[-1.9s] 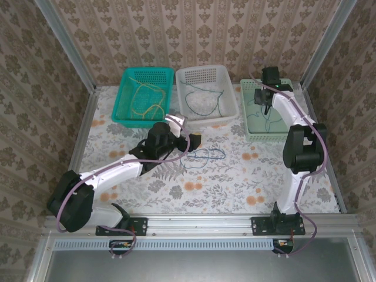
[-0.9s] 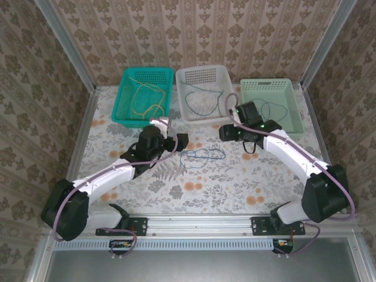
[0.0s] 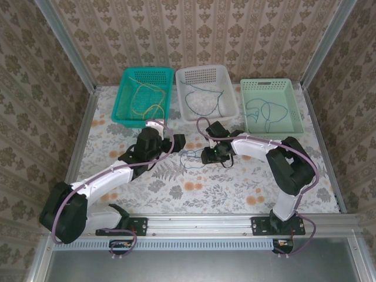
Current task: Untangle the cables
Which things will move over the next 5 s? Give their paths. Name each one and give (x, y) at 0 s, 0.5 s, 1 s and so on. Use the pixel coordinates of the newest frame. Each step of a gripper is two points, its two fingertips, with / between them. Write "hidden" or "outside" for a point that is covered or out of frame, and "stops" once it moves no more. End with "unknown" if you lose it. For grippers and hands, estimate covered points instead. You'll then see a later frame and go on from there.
blue cable: (194, 158) (194, 158) (197, 154) (202, 145) (207, 135) (209, 135) (211, 139) (210, 145) (207, 146) stops
robot's left gripper: (163, 135)/(182, 136) (163, 136)/(181, 136) (162, 135)/(180, 136) (179, 133)/(195, 140) (198, 134)/(210, 145) (210, 137)/(212, 139) (210, 144)/(210, 144) (208, 155)/(208, 155) stops
robot's right gripper: (205, 161)/(212, 160) (207, 159)/(208, 159) (209, 139)/(209, 139) (212, 124)/(212, 124) (213, 121)/(213, 121) (215, 122)/(215, 122) (218, 139)/(226, 140) (229, 142)/(238, 152) (220, 138)/(222, 152) (209, 140)/(210, 155) (204, 139)/(203, 153)

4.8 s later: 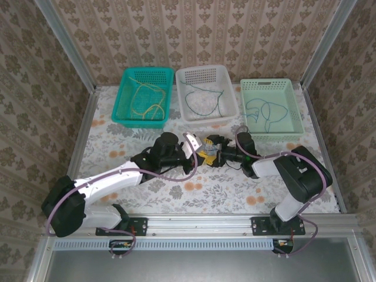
blue cable: (207, 147) (206, 147) (205, 146) (208, 143) (210, 141) (209, 141) (211, 143) (211, 147) (211, 150) (207, 155) (201, 159)
robot's left gripper: (206, 157)/(206, 157) (204, 154)/(204, 154) (197, 150)/(197, 150) (208, 148)/(209, 148) (213, 147)/(213, 147) (211, 145)/(211, 145) (216, 151)/(216, 151) (219, 152)/(219, 152) (218, 157)/(218, 157) (210, 156)/(210, 156) (198, 164)/(198, 165)
robot's right gripper: (203, 141)/(203, 156) (205, 137)/(204, 153) (217, 138)/(217, 155) (211, 142)/(210, 159) (211, 140)/(208, 157) (220, 151)/(218, 167) (221, 149)/(218, 165) (216, 137)/(212, 153) (209, 134)/(206, 149) (208, 134)/(207, 147) (208, 147)/(216, 158)

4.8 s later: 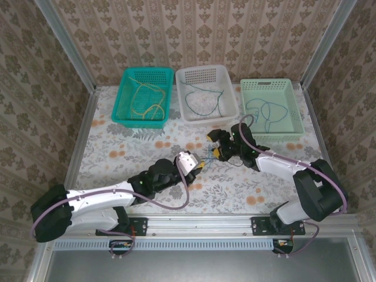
blue cable: (211, 157) (204, 158) (196, 160) (194, 161) (193, 161) (197, 159) (205, 157) (208, 156) (207, 157) (207, 153) (209, 137)
blue cable: (204, 159) (196, 160) (187, 162) (184, 161) (182, 161) (177, 158) (172, 154) (171, 153) (174, 156) (184, 151) (189, 139)
robot's left gripper: (203, 162)/(203, 162) (188, 170)/(188, 171) (185, 171)/(185, 171) (183, 172)/(183, 172) (183, 172)/(184, 172) (180, 172)/(180, 173) (171, 161)/(171, 161) (173, 163)/(173, 163) (176, 165)/(177, 166) (177, 166)/(181, 169) (172, 158)/(186, 165)
robot's right gripper: (207, 137)/(212, 150) (204, 156)/(215, 165) (199, 162)/(210, 164) (198, 168)/(209, 167) (194, 164)/(206, 161) (196, 164)/(204, 162) (201, 153)/(214, 151) (219, 156)/(232, 152) (220, 156)/(230, 152) (223, 152)/(225, 151) (224, 139)/(224, 139)

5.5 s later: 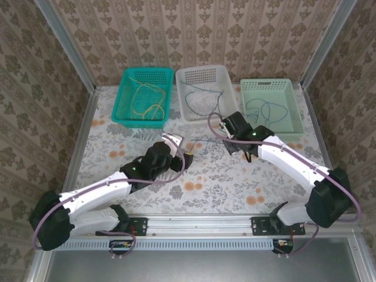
blue cable: (214, 142) (216, 142) (217, 142) (218, 142) (219, 141) (223, 138) (227, 134) (234, 135) (251, 127) (266, 113) (266, 115)
blue cable: (198, 146) (198, 147) (199, 147) (200, 147) (201, 146) (203, 146) (206, 145) (209, 145) (211, 144) (211, 141) (212, 140)
robot's left gripper: (174, 146)/(190, 153) (184, 138)/(197, 145) (187, 137)/(200, 143) (192, 136)/(202, 142) (189, 136)/(203, 146) (190, 136)/(201, 151) (202, 146)/(204, 150) (212, 146)/(212, 147) (215, 152)/(215, 153) (195, 140)/(208, 157) (187, 138)/(201, 154)
robot's right gripper: (233, 141)/(233, 140) (236, 141)/(237, 141) (236, 139)/(236, 139) (234, 139)/(235, 139) (235, 140)/(235, 140) (234, 140)/(234, 139) (231, 138)/(231, 138) (242, 132)/(242, 132) (245, 139)/(245, 139) (272, 106)/(272, 106) (289, 102)/(289, 102)

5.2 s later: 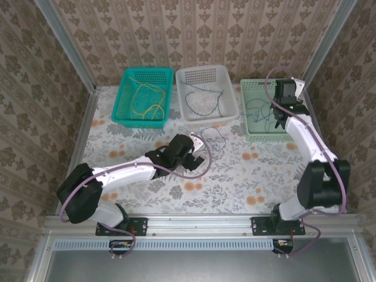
blue cable: (212, 140) (212, 140) (212, 140) (212, 140) (212, 140) (212, 140) (212, 140) (214, 126) (229, 109) (250, 87) (262, 66)
robot's left gripper: (184, 140)/(199, 155) (179, 140)/(195, 154) (176, 140)/(193, 153) (166, 137)/(184, 147) (169, 144)/(184, 152) (180, 147)/(191, 159) (188, 151)/(190, 154) (200, 112)/(200, 112) (232, 79)/(232, 79) (250, 68)/(250, 68) (259, 50)/(260, 50)
robot's right gripper: (289, 101)/(289, 101) (280, 93)/(283, 93) (269, 99)/(290, 101) (225, 121)/(241, 117) (222, 139)/(232, 137) (221, 141)/(232, 139) (221, 141)/(233, 140) (240, 140)/(254, 141) (263, 144)/(278, 149) (271, 144)/(285, 152) (269, 141)/(283, 148)

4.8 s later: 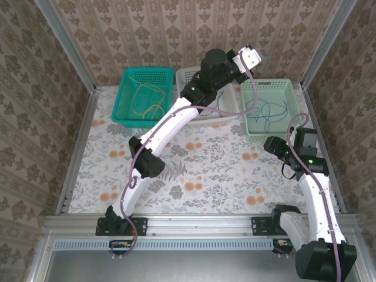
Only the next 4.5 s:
blue cable: (260, 63) (264, 69) (259, 112) (259, 114) (259, 116) (259, 116) (259, 116) (260, 118) (261, 120) (262, 122)
robot's left gripper: (256, 54)/(256, 55) (258, 58)/(259, 59) (250, 83)/(256, 94) (245, 82)/(257, 100) (187, 85)/(206, 98) (127, 125)/(150, 126) (119, 135)/(142, 133) (116, 139)/(138, 137) (115, 136)/(137, 135) (112, 135)/(133, 135)
robot's right gripper: (268, 143)/(282, 150) (268, 141)/(283, 148) (268, 142)/(282, 150) (270, 128)/(285, 135) (256, 111)/(275, 116) (251, 115)/(265, 117) (253, 115)/(264, 116) (263, 114)/(278, 118) (255, 126)/(274, 128) (259, 123)/(280, 124)

